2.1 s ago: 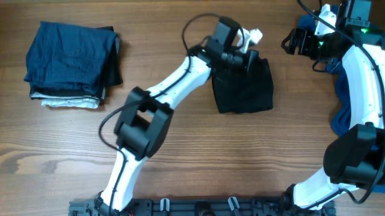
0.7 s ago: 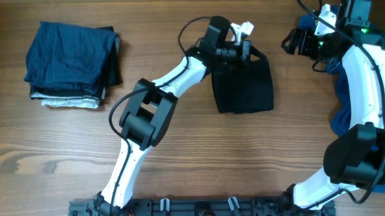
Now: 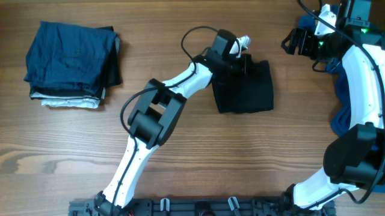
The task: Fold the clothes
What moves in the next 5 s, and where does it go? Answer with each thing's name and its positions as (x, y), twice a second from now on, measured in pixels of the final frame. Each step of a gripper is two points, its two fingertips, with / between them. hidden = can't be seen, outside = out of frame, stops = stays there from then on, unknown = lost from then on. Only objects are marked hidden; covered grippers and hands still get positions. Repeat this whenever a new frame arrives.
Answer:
folded black garment: (243, 86) (243, 86) (243, 86) (243, 86) (243, 86) (242, 87) (236, 80) (200, 44) (119, 13) (76, 6) (72, 15)
robot's left gripper: (260, 68)/(260, 68) (221, 67)/(240, 62) (214, 88)/(241, 88) (211, 90)/(237, 90) (211, 92)/(236, 93) (223, 92)/(226, 92) (218, 82)/(219, 82) (191, 26)/(192, 26) outside outside (55, 7)/(55, 7)

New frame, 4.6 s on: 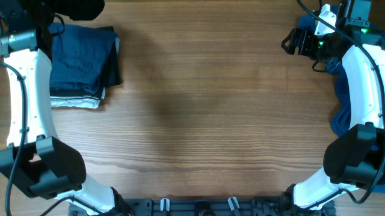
folded black garment: (73, 5) (72, 17) (64, 26) (64, 37) (65, 46) (62, 54) (61, 55) (61, 55) (61, 56) (61, 59) (63, 60)
robot's left gripper: outside (55, 10)/(55, 9) (45, 16)/(45, 16) (49, 35)/(49, 34) (53, 57)/(54, 56) (50, 77)/(62, 56) (67, 50)/(67, 50) (88, 83)/(88, 83) (91, 58)/(91, 58) (75, 44)/(75, 44) (89, 60)/(89, 60)

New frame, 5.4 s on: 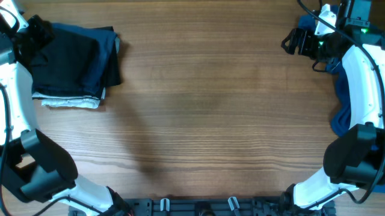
robot's left gripper: (48, 26)/(48, 26) (47, 48)/(47, 48) (48, 5)/(49, 5) (79, 11)/outside (82, 20)/(110, 7) stops
robot's right gripper: (283, 44)/(310, 50) (283, 44)/(310, 50) (283, 44)/(310, 50) (283, 44)/(310, 50) (283, 44)/(310, 50) (281, 31)/(314, 31) (306, 87)/(358, 72) (295, 141)/(340, 129) (280, 109)/(319, 101) (276, 108)/(311, 104) (276, 110)/(309, 109)

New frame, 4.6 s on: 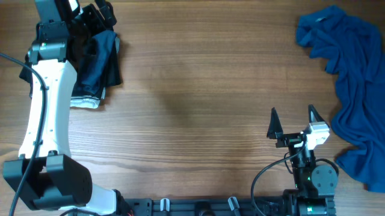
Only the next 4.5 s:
robot's left gripper: (82, 20)/(110, 7) (82, 20)/(110, 7) (82, 20)/(110, 7) (85, 32)/(113, 19) (93, 99)/(123, 90) (101, 113)/(127, 108) (105, 119)/(131, 114) (99, 115)/(131, 115) (93, 116)/(126, 114) (93, 116)/(126, 114)

